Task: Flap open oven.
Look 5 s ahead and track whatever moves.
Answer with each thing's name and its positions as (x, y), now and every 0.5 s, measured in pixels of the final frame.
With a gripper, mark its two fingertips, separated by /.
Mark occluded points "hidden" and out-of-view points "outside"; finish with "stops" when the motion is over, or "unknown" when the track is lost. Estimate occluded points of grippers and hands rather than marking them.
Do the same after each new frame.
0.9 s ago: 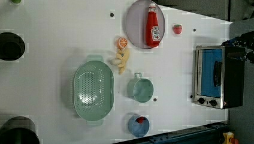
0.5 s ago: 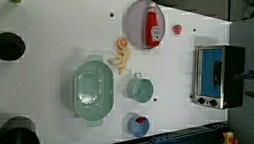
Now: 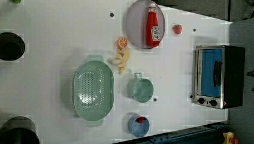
blue toaster oven door: (211, 73) (211, 73) (211, 73) (211, 73) (211, 73) (211, 73) (211, 73) (209, 73) (204, 73) (196, 72) (191, 72)
robot gripper: (246, 73)/(246, 75) (236, 81)/(236, 83) (239, 77)/(239, 80) (235, 78)/(235, 80) (228, 76)/(228, 78) (221, 74)/(221, 76) (217, 74)/(217, 76) (213, 74)/(213, 76) (205, 73)/(205, 75) (189, 72)/(189, 74) (182, 72)/(182, 74)

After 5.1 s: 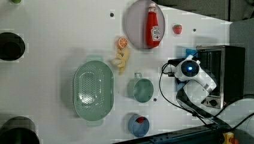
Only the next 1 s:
robot gripper: (181, 72)/(181, 74) (190, 67)/(190, 70) (217, 66)/(217, 70)

